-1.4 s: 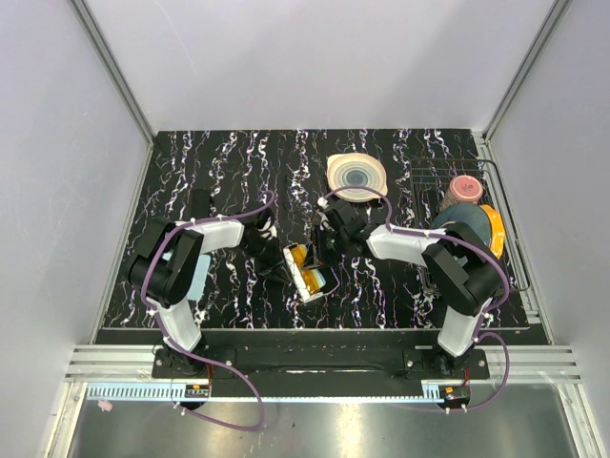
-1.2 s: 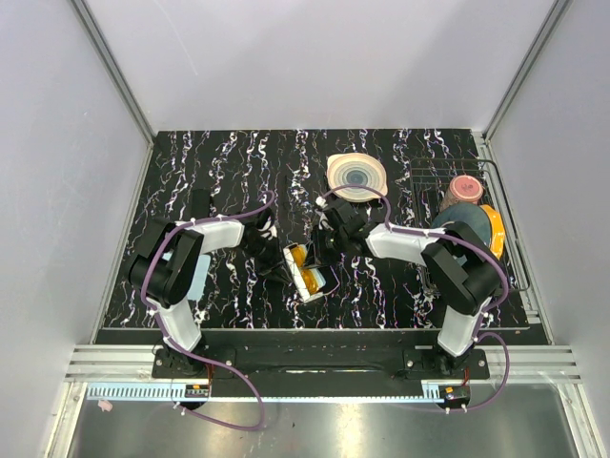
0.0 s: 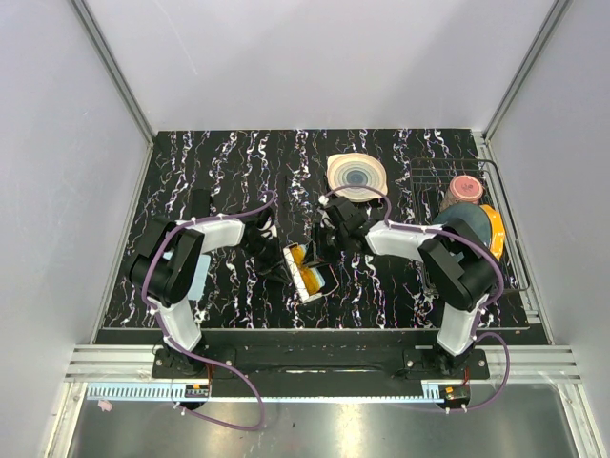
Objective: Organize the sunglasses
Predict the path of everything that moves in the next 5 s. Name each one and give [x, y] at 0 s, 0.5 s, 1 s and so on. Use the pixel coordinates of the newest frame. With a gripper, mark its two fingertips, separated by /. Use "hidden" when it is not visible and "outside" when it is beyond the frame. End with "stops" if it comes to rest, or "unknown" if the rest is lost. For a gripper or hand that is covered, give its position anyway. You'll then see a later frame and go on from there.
white patterned glasses case: [311, 272] [311, 272] [310, 271] [308, 270] [307, 270] [306, 270] [305, 270] [305, 271] [317, 265] [359, 245] [385, 232]
left gripper: [289, 283]/[292, 280] [289, 283]/[292, 280] [289, 281]/[292, 277] [290, 279]/[293, 275] [290, 278]/[294, 274] [277, 274]/[282, 271] [255, 267]/[262, 264] [239, 261]/[247, 260] [240, 261]/[248, 260] [239, 260]/[248, 257] [234, 252]/[250, 248]
right gripper: [301, 264]/[308, 267] [313, 249]/[319, 253] [313, 250]/[320, 254] [313, 253]/[319, 256] [305, 259]/[313, 261] [299, 260]/[310, 261] [295, 262]/[316, 259] [288, 274]/[321, 268] [302, 270]/[330, 265] [346, 249]/[373, 245] [371, 236]/[400, 232]

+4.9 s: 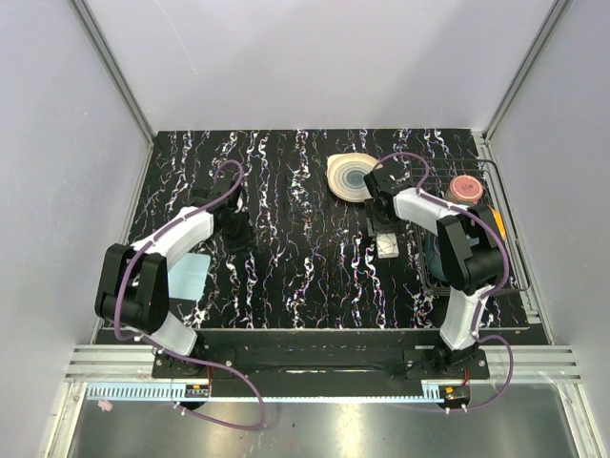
black glasses case: [199, 214] [199, 214] [199, 214] [202, 214] [209, 216] [246, 229] [280, 252] [305, 269] [307, 267] stops
left gripper: [239, 256]/[252, 253] [204, 231]/[236, 219] [186, 215]/[218, 207] [189, 217]/[219, 213] [197, 220]/[221, 217] [234, 232]/[259, 233] [274, 262]/[278, 252] [303, 285]/[290, 267] [301, 287]/[289, 268] [300, 288]/[288, 270] [309, 287]/[296, 267]
right gripper: [372, 236]/[398, 232] [369, 232]/[405, 228] [369, 217]/[402, 214] [371, 214]/[400, 213] [382, 226]/[398, 226] [382, 229]/[397, 229] [382, 224]/[396, 225] [377, 221]/[390, 223] [357, 224]/[369, 225] [339, 227]/[349, 228] [329, 238]/[339, 240]

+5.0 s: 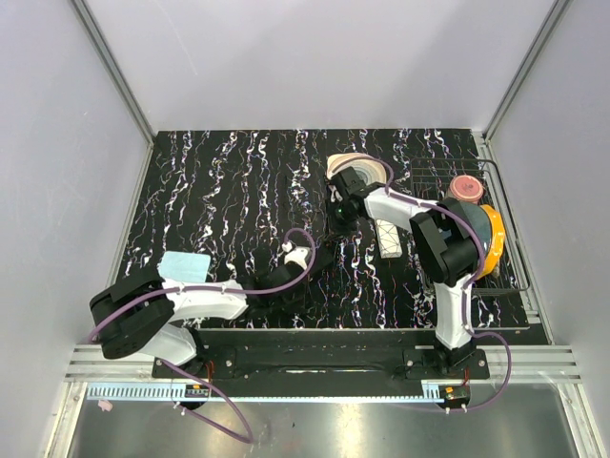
black glasses case: [312, 265] [310, 266] [309, 267] [308, 268] [306, 269] [305, 270] [304, 271] [304, 273] stops
left gripper: [310, 287]/[296, 267] [305, 283]/[294, 265] [300, 278]/[291, 262] [295, 274]/[288, 260] [290, 270]/[285, 257] [285, 265]/[282, 255] [280, 262]/[279, 253] [282, 266]/[281, 258] [276, 265]/[274, 257] stops
right gripper: [330, 238]/[339, 239] [323, 245]/[336, 245] [317, 252]/[332, 250] [310, 259]/[328, 255] [303, 267]/[324, 261] [297, 274]/[321, 266] [291, 281]/[317, 271] stops

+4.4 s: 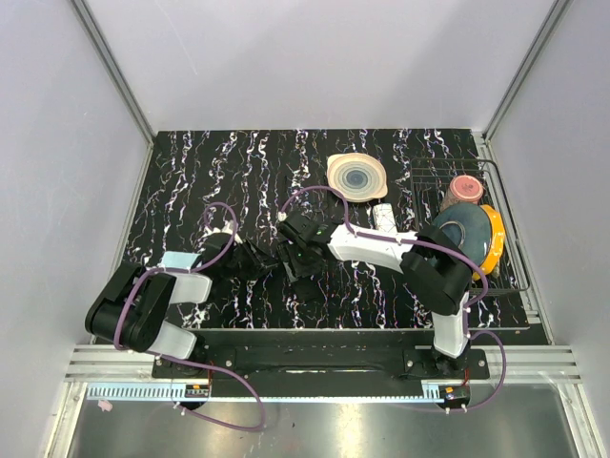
black glasses case: [302, 274] [300, 274] [299, 275] [301, 273] [310, 269] [318, 266] [319, 266] [318, 267] stops
left gripper: [278, 267]/[276, 260] [278, 268]/[276, 260] [277, 268]/[276, 260] [285, 264]/[283, 257] [288, 262]/[287, 255] [290, 260]/[290, 254] [292, 259]/[291, 253] [294, 259]/[293, 252] stops
right gripper: [291, 281]/[315, 274] [290, 281]/[314, 273] [289, 280]/[312, 273] [291, 280]/[306, 274] [302, 273]/[314, 269] [312, 267]/[325, 266] [315, 266]/[328, 266] [311, 269]/[327, 267] [308, 273]/[325, 269] [305, 276]/[324, 270] [304, 277]/[323, 271]

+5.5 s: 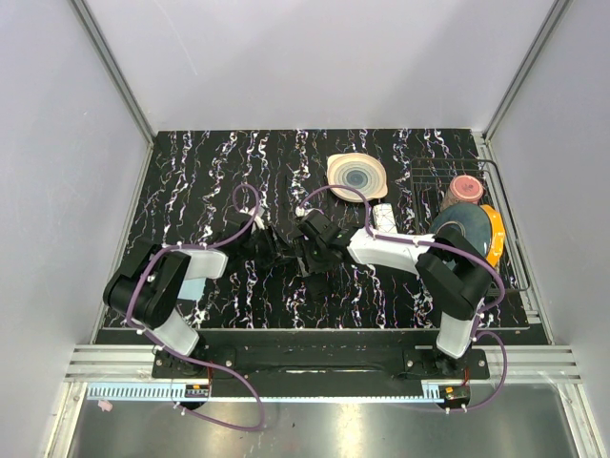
black glasses case: [315, 269] [315, 267] [315, 269] [317, 268] [318, 267] [328, 252] [334, 248] [335, 253] stops
left gripper: [296, 259]/[295, 252] [297, 260]/[296, 253] [300, 260]/[299, 254] [298, 259]/[297, 251] [286, 256]/[292, 249] [246, 250]/[262, 239] [205, 260]/[227, 241] [172, 278]/[198, 250] [172, 280]/[197, 258] [172, 281]/[195, 266] [173, 282]/[198, 271]
right gripper: [304, 276]/[323, 271] [304, 275]/[320, 271] [311, 271]/[325, 268] [326, 267]/[335, 265] [331, 266]/[341, 265] [338, 256]/[348, 262] [344, 245]/[357, 258] [343, 239]/[361, 256] [299, 244]/[315, 255] [254, 250]/[268, 255] [234, 254]/[247, 255]

